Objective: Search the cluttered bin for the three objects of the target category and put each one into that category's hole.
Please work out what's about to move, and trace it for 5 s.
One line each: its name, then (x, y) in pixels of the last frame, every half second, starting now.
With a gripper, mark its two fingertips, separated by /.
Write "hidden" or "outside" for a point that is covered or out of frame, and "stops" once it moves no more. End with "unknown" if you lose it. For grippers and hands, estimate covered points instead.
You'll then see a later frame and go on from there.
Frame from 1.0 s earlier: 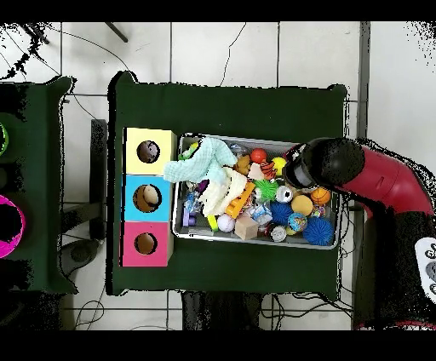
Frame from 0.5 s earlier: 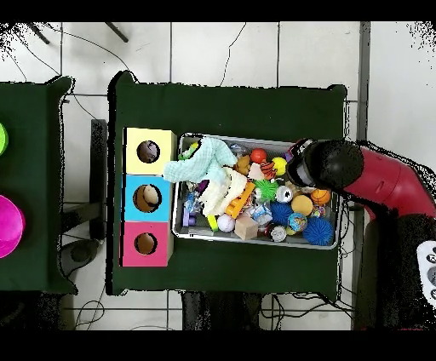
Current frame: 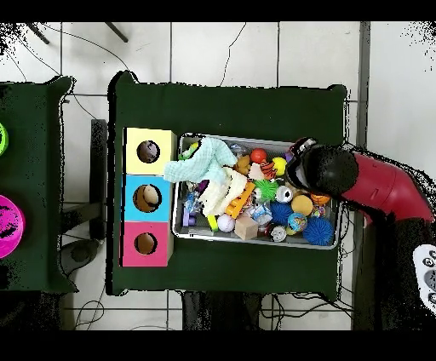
gripper: (300, 154)/(310, 165) (302, 164)/(310, 175) (303, 169)/(312, 179) (296, 181)/(304, 191) (294, 197)/(301, 208) (293, 207)/(300, 218) (298, 208)/(305, 219) (311, 208)/(319, 219) (331, 209)/(338, 219) (336, 209)/(344, 219) (333, 206)/(341, 216)

